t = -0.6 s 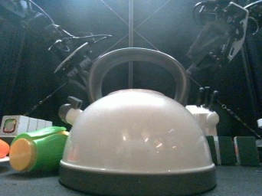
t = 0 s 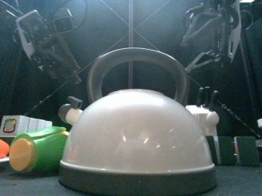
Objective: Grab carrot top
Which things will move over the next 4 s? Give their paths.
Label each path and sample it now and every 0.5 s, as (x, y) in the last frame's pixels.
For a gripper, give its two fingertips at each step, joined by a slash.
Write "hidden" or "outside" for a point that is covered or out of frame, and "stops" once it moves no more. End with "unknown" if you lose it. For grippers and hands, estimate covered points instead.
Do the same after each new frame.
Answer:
orange toy carrot: (3, 149) (3, 149) (3, 149) (3, 149) (3, 149) (3, 148) (4, 148) (4, 146) (5, 140)
right gripper: (182, 45)/(185, 71) (175, 43)/(181, 69) (168, 40)/(176, 66) (165, 42)/(174, 68) (162, 47)/(170, 74) (159, 50)/(167, 78) (158, 52)/(167, 82) (159, 54)/(167, 84) (159, 54)/(167, 86)

